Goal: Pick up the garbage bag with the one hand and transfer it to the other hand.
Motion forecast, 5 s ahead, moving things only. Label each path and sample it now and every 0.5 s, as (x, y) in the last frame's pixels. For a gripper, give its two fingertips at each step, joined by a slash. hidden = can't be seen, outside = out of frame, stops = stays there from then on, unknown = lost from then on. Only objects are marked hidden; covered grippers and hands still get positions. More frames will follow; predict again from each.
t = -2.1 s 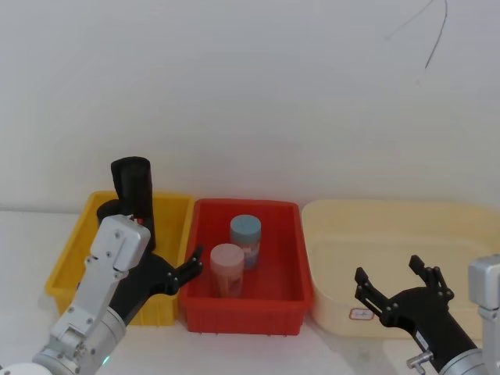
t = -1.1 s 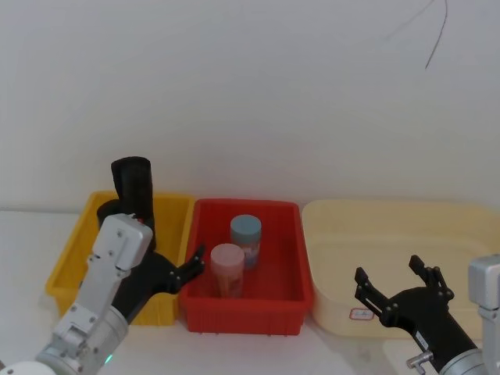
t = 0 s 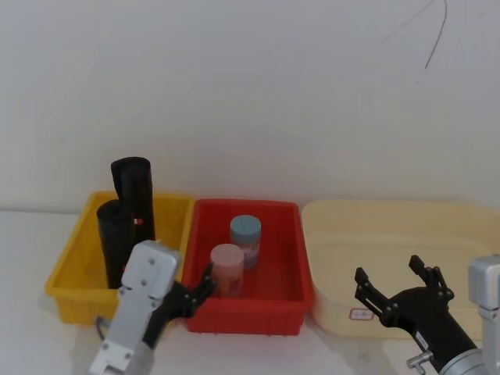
black garbage bag roll: (120, 248) (120, 248) (120, 248) (120, 248) (120, 248) (122, 248) (133, 240) (171, 220) (227, 202) (296, 188) (345, 188)
pink-lidded toothpick jar: (227, 270) (227, 270) (227, 270) (227, 270) (227, 270) (227, 270) (227, 270) (229, 271) (240, 272) stops
red plastic bin: (246, 267) (246, 267) (246, 267) (246, 267) (246, 267) (246, 267) (246, 267) (248, 267) (258, 267) stops
beige plastic tub: (409, 269) (409, 269) (409, 269) (409, 269) (409, 269) (409, 269) (409, 269) (411, 269) (420, 268) stops
robot's left gripper: (157, 244)/(210, 267) (99, 262)/(157, 280) (83, 258)/(141, 273) (78, 242)/(135, 254) (85, 223)/(140, 235) (106, 213)/(148, 222) (124, 202)/(149, 208) (171, 179)/(194, 187) (232, 161)/(255, 171) (307, 144)/(330, 158) (358, 143)/(381, 158)

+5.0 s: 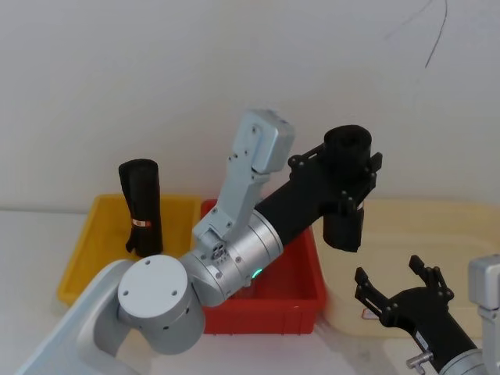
black garbage bag roll: (345, 188) (323, 184) (308, 181) (304, 180) (301, 180) (301, 180) (301, 180) (301, 180) (300, 179) (308, 184) (348, 210)
robot's left gripper: (358, 143)/(381, 158) (331, 139)/(354, 152) (315, 137)/(338, 149) (309, 136)/(333, 148) (308, 136)/(331, 148) (307, 136)/(331, 148) (308, 136)/(331, 148) (308, 136)/(331, 148) (307, 136)/(331, 148) (304, 134)/(335, 150) (293, 129)/(346, 156)
robot's right gripper: (359, 271)/(411, 258) (359, 271)/(411, 258) (353, 256)/(405, 238) (326, 248)/(377, 223) (304, 253)/(350, 222) (295, 241)/(341, 209) (280, 231)/(324, 200) (265, 222)/(309, 190) (269, 204)/(300, 183) (276, 193)/(301, 178) (301, 184)/(326, 171)

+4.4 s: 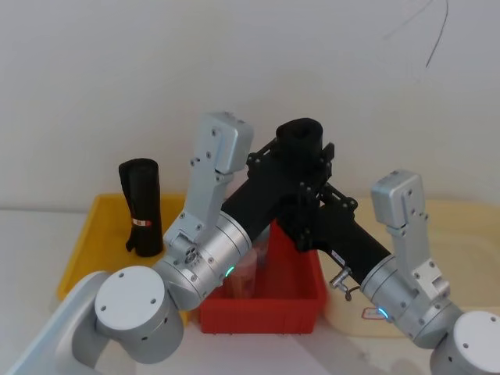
black garbage bag roll: (300, 179) (340, 205) (380, 231) (419, 257) (451, 278) (458, 283) stops
robot's left gripper: (307, 135)/(332, 148) (295, 129)/(345, 155) (293, 129)/(346, 156) (293, 129)/(346, 157) (293, 129)/(346, 156) (278, 131)/(332, 157) (220, 136)/(276, 160) (137, 135)/(197, 155) (98, 134)/(162, 153) (86, 134)/(151, 152) (82, 134)/(147, 152)
robot's right gripper: (275, 195)/(300, 179) (294, 185)/(319, 172) (346, 184)/(372, 174) (392, 199)/(434, 189) (402, 197)/(453, 185) (386, 187)/(438, 172) (346, 204)/(395, 186) (300, 219)/(346, 195) (257, 242)/(299, 210) (246, 257)/(284, 225) (234, 270)/(269, 237)

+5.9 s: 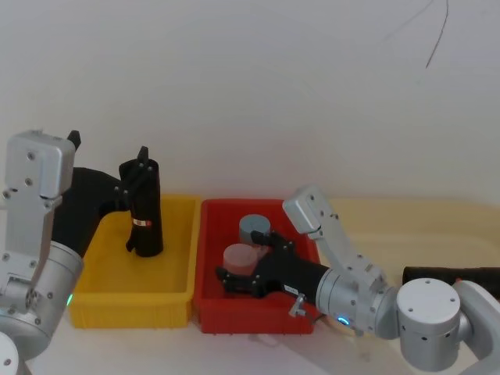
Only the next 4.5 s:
pink-lidded toothpick jar: (240, 272) (240, 272) (240, 272) (239, 272) (242, 259) (282, 238) (331, 217) (374, 207) (376, 235) (342, 245)
robot's right gripper: (216, 271)/(250, 236) (218, 270)/(251, 237) (219, 273)/(252, 241) (219, 272)/(246, 245) (224, 257)/(246, 236) (255, 193)/(281, 174) (326, 161)/(354, 146) (361, 195)/(390, 182) (371, 206)/(407, 191) (372, 185)/(417, 170)

